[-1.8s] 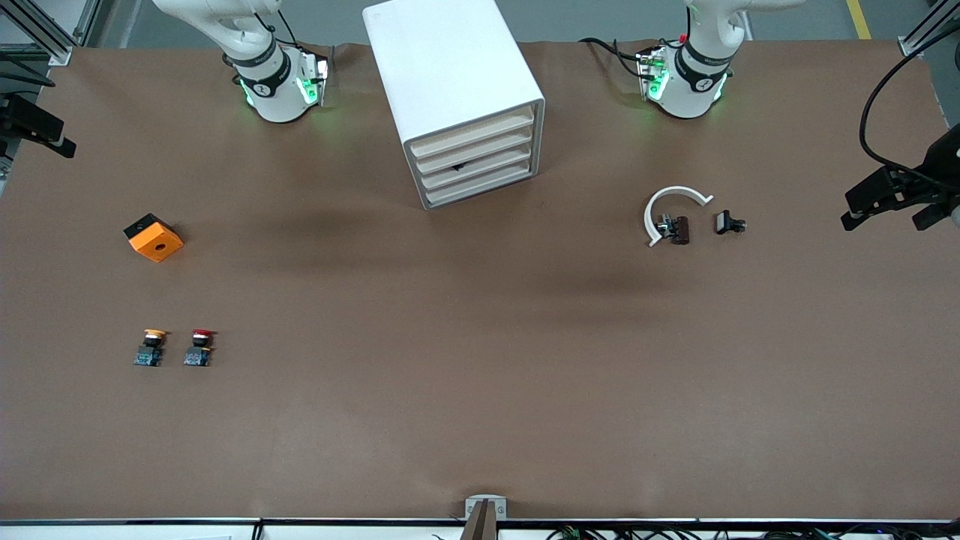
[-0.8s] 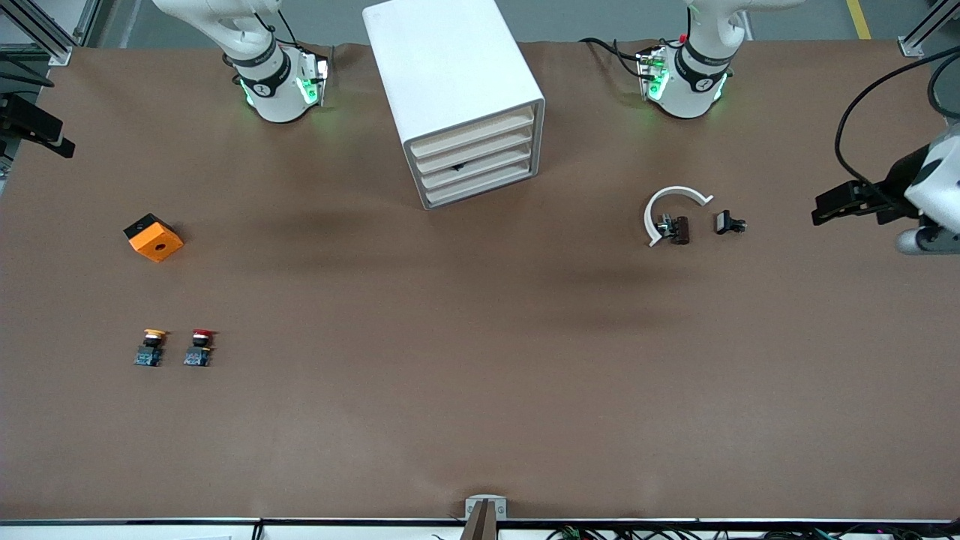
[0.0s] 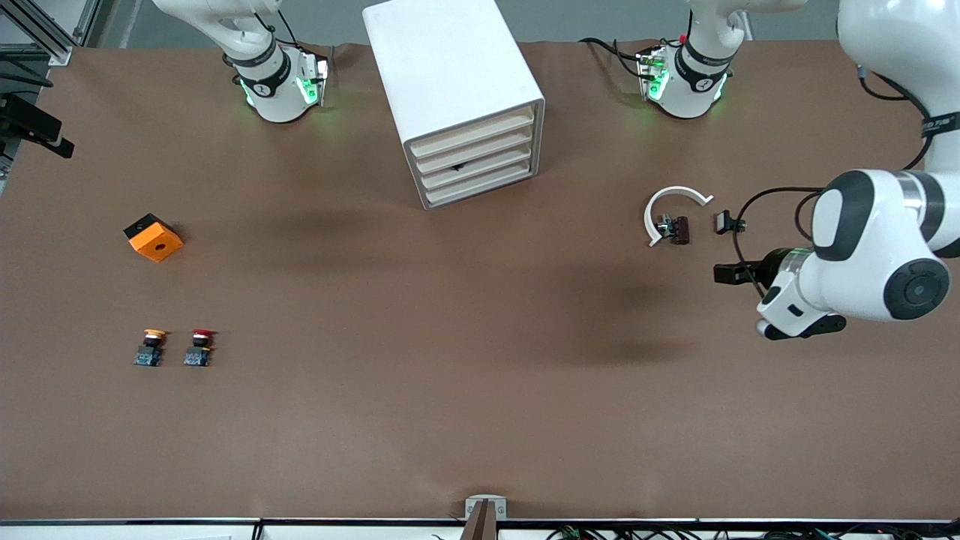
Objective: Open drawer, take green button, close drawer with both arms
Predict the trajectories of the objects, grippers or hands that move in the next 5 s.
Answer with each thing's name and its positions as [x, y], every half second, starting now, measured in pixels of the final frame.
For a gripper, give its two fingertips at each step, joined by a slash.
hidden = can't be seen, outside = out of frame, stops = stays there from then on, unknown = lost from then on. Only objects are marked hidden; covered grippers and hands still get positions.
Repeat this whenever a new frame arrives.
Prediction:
robot's left gripper: [718, 270]/[765, 263] [664, 283]/[702, 267] [597, 278]/[629, 250] [568, 278]/[586, 240] [537, 248]/[543, 212] [525, 210]/[529, 180] [518, 184]/[519, 167] [516, 164]/[516, 151] [513, 150]/[513, 139] stops
robot's right gripper: [6, 151]/[71, 152] [7, 151]/[71, 153] [6, 151]/[70, 153] [6, 151]/[70, 153] [4, 153]/[69, 154] [2, 152]/[66, 154] outside/[61, 154] outside/[61, 154] outside/[60, 154] [20, 182]/[81, 185] [36, 217]/[93, 222]

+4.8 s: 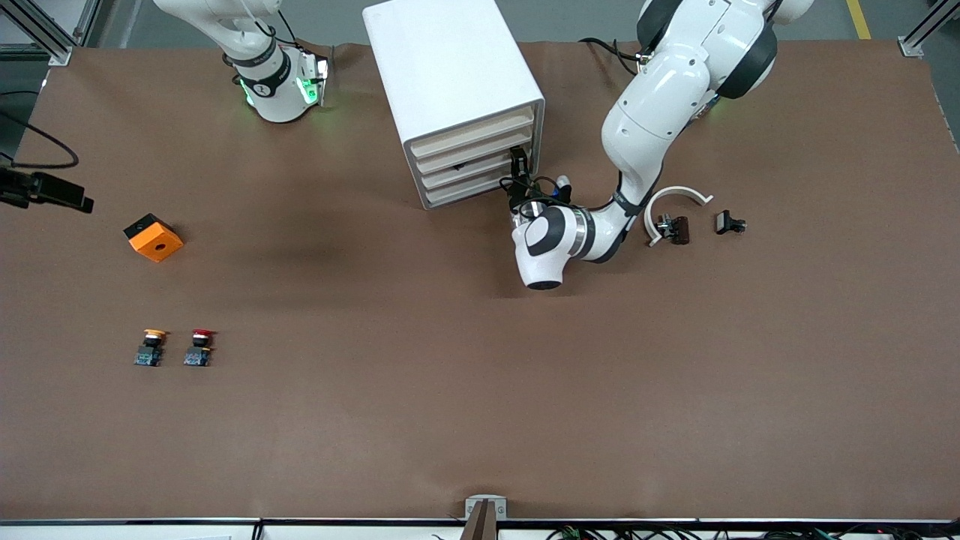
white drawer: [470, 153] [475, 166] [481, 180] [485, 189] [486, 193] stops
robot's left gripper: [513, 144]/[513, 142] [517, 155]/[517, 153] [532, 183]/[532, 181] [538, 196]/[538, 194] [535, 212]/[537, 195] [544, 241]/[557, 210] [570, 290]/[591, 255] [606, 323]/[633, 292] [641, 345]/[675, 321] [660, 368]/[699, 349] [671, 376]/[710, 356]
robot's right gripper: [31, 202]/[90, 207] [29, 227]/[86, 233] [39, 227]/[93, 238] [157, 229]/[204, 252] [269, 217]/[312, 244] [393, 208]/[433, 230] [444, 204]/[482, 224] [451, 207]/[486, 228] [459, 220]/[492, 240] stops

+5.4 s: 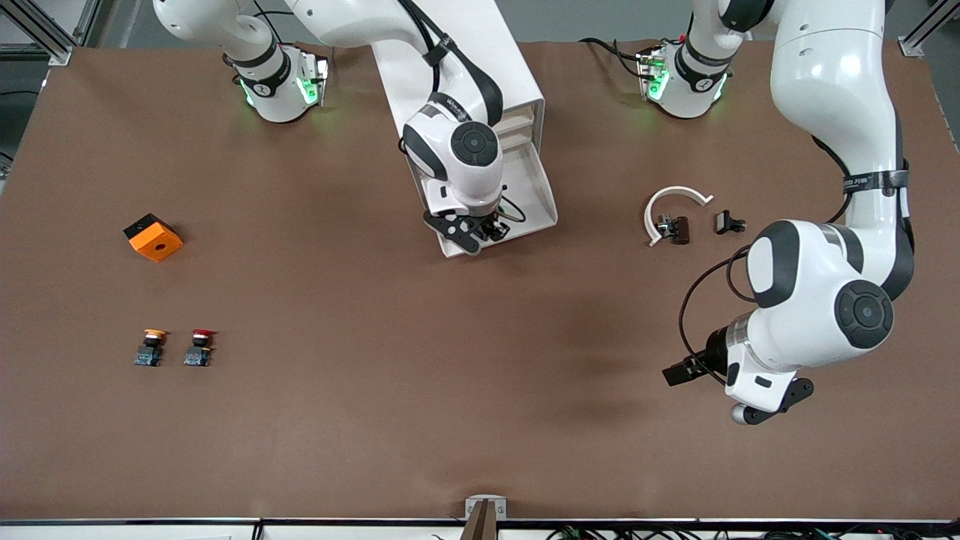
white drawer: [487, 198] [487, 198] [487, 198] [487, 198] [487, 198] [485, 192] [480, 180] [474, 166] [470, 154] stops
green push button: [485, 219] [436, 246] [387, 273] [315, 308] [255, 332] [240, 336] [243, 336] [245, 336] [246, 337] stops
robot's left gripper: [668, 376]/[707, 356] [631, 374]/[671, 357] [576, 351]/[614, 333] [537, 325]/[574, 307] [511, 298]/[548, 283] [501, 266]/[537, 252] [480, 243]/[516, 229] [465, 214]/[501, 200] [455, 198]/[489, 182] [450, 192]/[482, 174] [451, 201]/[484, 182]
robot's right gripper: [472, 225]/[486, 235] [472, 232]/[487, 243] [399, 276]/[416, 287] [294, 329]/[313, 335] [226, 355]/[244, 356] [232, 352]/[250, 353] stops

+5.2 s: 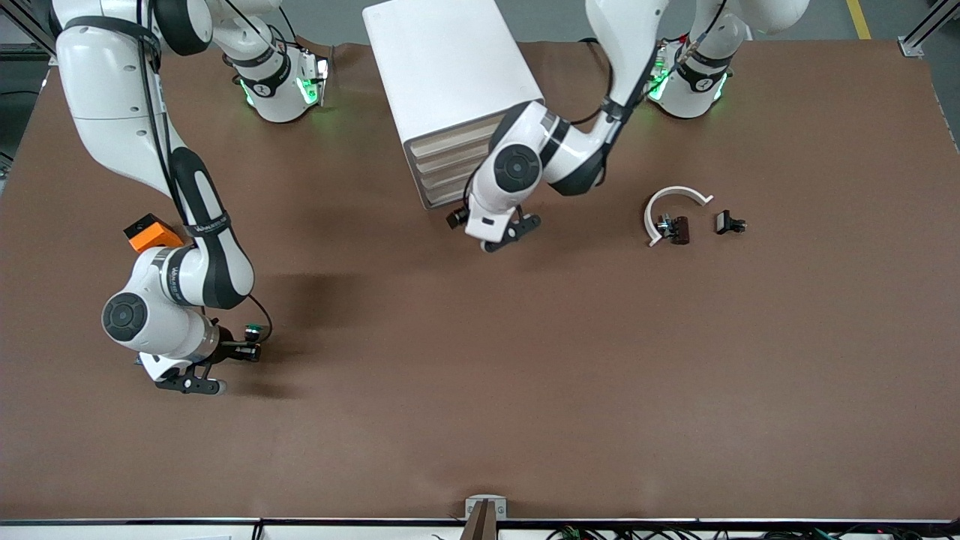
robot's left gripper: [460, 223]/[494, 204] [525, 281]/[563, 260] [649, 257]/[695, 238] [748, 219]/[803, 209] [794, 200]/[850, 194] [790, 209]/[846, 203] [804, 228]/[864, 223] [847, 213]/[910, 206] [844, 190]/[909, 184] [835, 191]/[898, 186] [835, 191]/[898, 186]
robot's right gripper: [238, 355]/[255, 357] [229, 354]/[261, 358] [215, 350]/[255, 354] [156, 320]/[202, 321] [91, 274]/[143, 277] [47, 247]/[103, 247] [46, 242]/[103, 241] [16, 243]/[78, 242] [2, 214]/[65, 213] outside/[56, 191] [3, 170]/[66, 168]

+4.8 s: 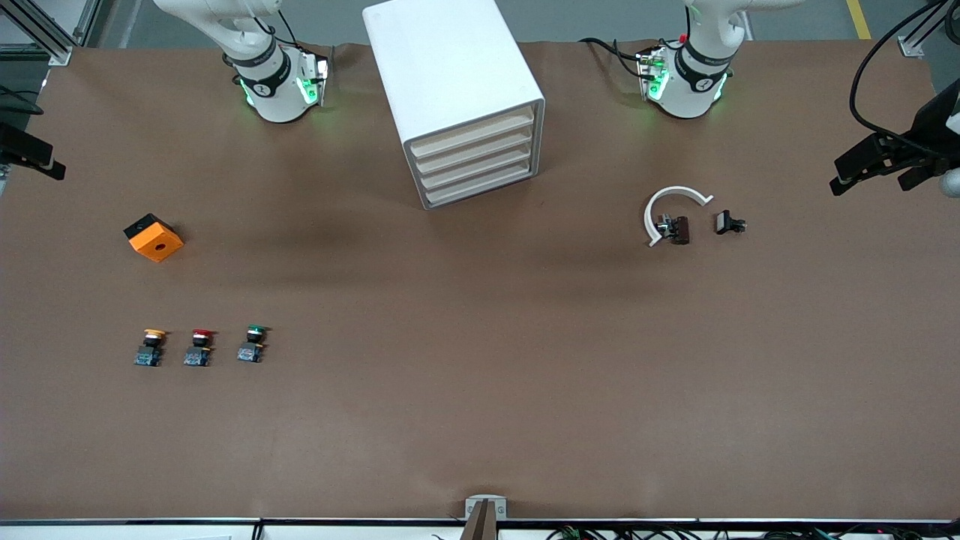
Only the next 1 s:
robot's right gripper: outside/[63, 174] [13, 164]/[74, 161] [13, 161]/[75, 159]

